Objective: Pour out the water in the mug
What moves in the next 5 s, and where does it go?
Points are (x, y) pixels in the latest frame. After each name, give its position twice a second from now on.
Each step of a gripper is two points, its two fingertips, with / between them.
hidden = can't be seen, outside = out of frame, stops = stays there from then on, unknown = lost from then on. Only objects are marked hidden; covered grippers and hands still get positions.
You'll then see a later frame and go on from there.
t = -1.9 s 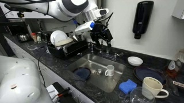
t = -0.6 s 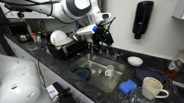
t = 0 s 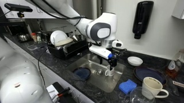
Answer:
gripper: (111, 69)/(102, 64) (109, 78)/(100, 73) (109, 77)/(100, 73) (106, 75)/(97, 73) (109, 71)/(100, 70) (109, 71)/(100, 70) (108, 64)/(101, 61) stops

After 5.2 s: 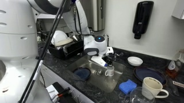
white mug with print: (110, 71) (110, 71) (110, 71) (110, 71) (110, 71) (110, 71) (111, 71) (112, 73) (115, 77) (113, 74) (112, 70)
gripper: (109, 64)/(102, 61) (110, 70)/(104, 66) (107, 72)/(101, 68) (106, 72)/(101, 68) (107, 72)/(102, 68) (109, 74)/(106, 72) (107, 74)/(106, 73) (109, 74)/(108, 73) (113, 78)/(111, 77) (111, 76)/(110, 76) (110, 70)/(109, 71)

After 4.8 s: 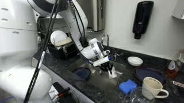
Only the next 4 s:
white mug with print: (112, 73) (111, 67) (112, 65) (110, 78) (111, 78) (109, 78) stops
gripper: (111, 73)/(109, 73) (110, 67)/(109, 68) (111, 64)/(110, 65) (111, 63)/(111, 64) (112, 62)/(112, 63) (112, 65)/(112, 66) (113, 69)/(112, 70) (111, 71)/(108, 71) (111, 63)/(104, 60)

